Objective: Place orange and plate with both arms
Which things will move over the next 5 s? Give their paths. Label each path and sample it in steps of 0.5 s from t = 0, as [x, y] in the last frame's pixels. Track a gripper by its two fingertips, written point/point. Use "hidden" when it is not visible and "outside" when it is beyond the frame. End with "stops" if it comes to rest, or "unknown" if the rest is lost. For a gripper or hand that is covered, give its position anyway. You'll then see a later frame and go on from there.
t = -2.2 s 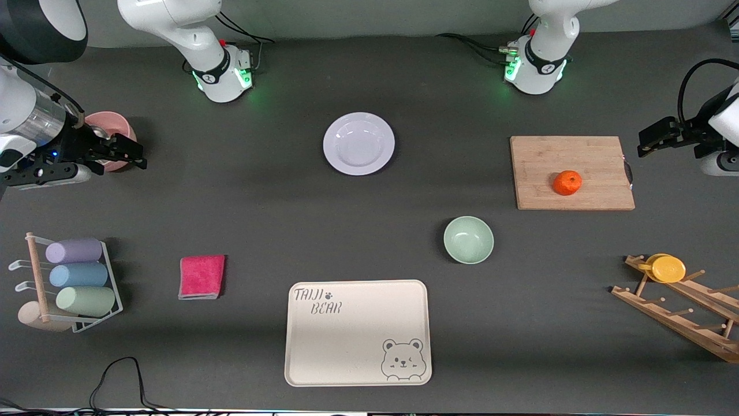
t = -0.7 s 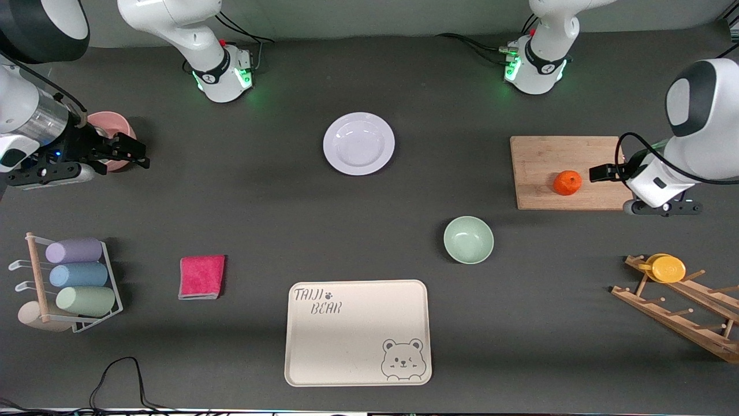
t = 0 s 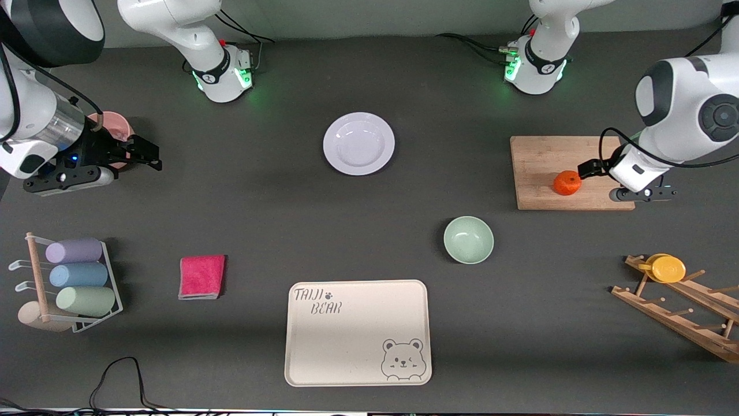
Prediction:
orange: [567, 183] [567, 183] [567, 183] [567, 183] [567, 183] [569, 181] [546, 169] [487, 149] [428, 131] [378, 127] [360, 125]
robot's left gripper: [583, 176]/[619, 174] [566, 179]/[598, 177] [561, 182]/[591, 179] [556, 183]/[585, 181] [556, 183]/[579, 181] [556, 182]/[578, 180] [553, 171]/[577, 170] [519, 149]/[547, 149] [413, 128]/[439, 123] [368, 127]/[390, 117] [347, 132]/[366, 122]
robot's right gripper: [119, 174]/[159, 167] [118, 190]/[160, 182] [141, 210]/[180, 203] [162, 221]/[193, 217] [212, 215]/[234, 218] [226, 218]/[242, 226] [229, 226]/[242, 235] [231, 232]/[236, 243] [228, 235]/[229, 248] [225, 233]/[225, 247] [225, 227]/[223, 240]

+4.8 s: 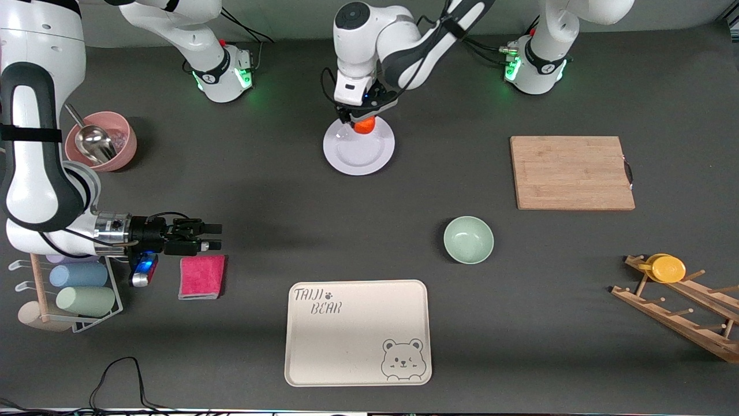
orange: [363, 122] [356, 131] [354, 135] stops
robot's left gripper: [352, 125]/[372, 115] [344, 135]/[362, 125] [344, 138]/[361, 128] [340, 140]/[361, 126] [342, 151]/[367, 137] [373, 149]/[406, 137] [451, 145]/[491, 139] [541, 152]/[585, 155] [584, 161]/[628, 164] [586, 167]/[629, 170] [590, 169]/[634, 171]
robot's right gripper: [223, 230]/[222, 244] [234, 228]/[228, 232] [256, 208]/[250, 204] [264, 190]/[260, 183] [286, 173]/[284, 162] [292, 169]/[291, 155] [306, 166]/[309, 151] [316, 163]/[320, 147] [325, 161]/[330, 144] [328, 161]/[334, 144] [334, 158]/[338, 146]

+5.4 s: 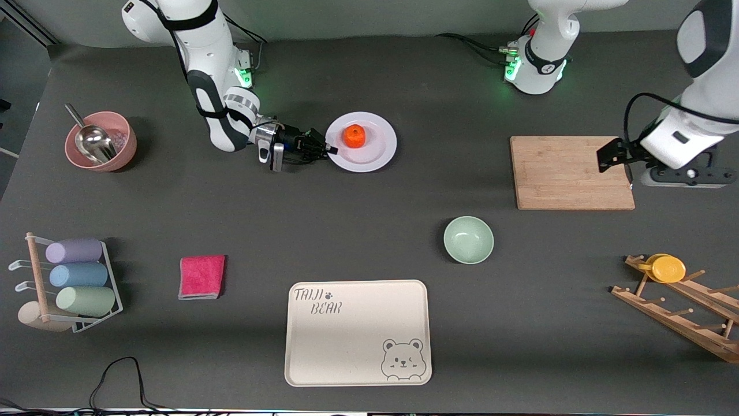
orange: [354, 136] [357, 133] [363, 135] [345, 190] [329, 253] [336, 303] [339, 319] [342, 321] stops
pale lavender plate: [361, 142] [363, 138] [370, 142] [352, 198] [336, 260] [342, 309] [345, 325] [347, 327] stops
robot's left gripper: [602, 168]/[646, 169] [616, 164]/[662, 164] stops
robot's right gripper: [337, 154]/[338, 151] [339, 152]/[339, 151] [345, 154]/[345, 154] [332, 206]/[332, 205] [302, 274]/[302, 274] [311, 324]/[311, 324] [313, 336]/[313, 336] [321, 338]/[321, 339] [321, 339]/[321, 339] [307, 343]/[309, 347] [271, 344]/[282, 345]

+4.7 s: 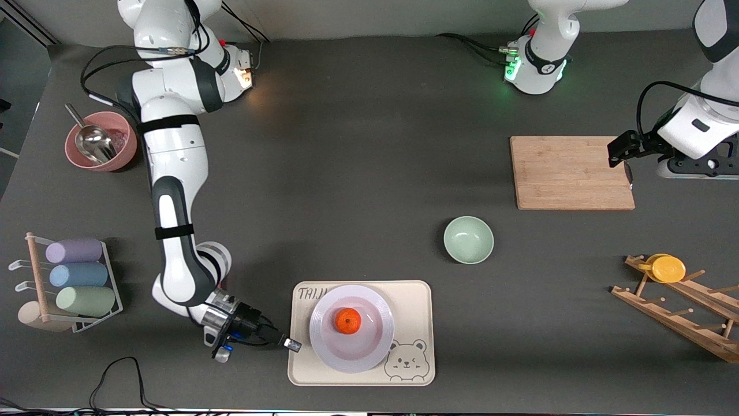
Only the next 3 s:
robot's right gripper: [296, 347]/[300, 349] [254, 332]/[271, 331] [189, 272]/[220, 263] [137, 207]/[175, 197] [114, 203]/[157, 193] [88, 208]/[133, 201] [125, 208]/[166, 203]

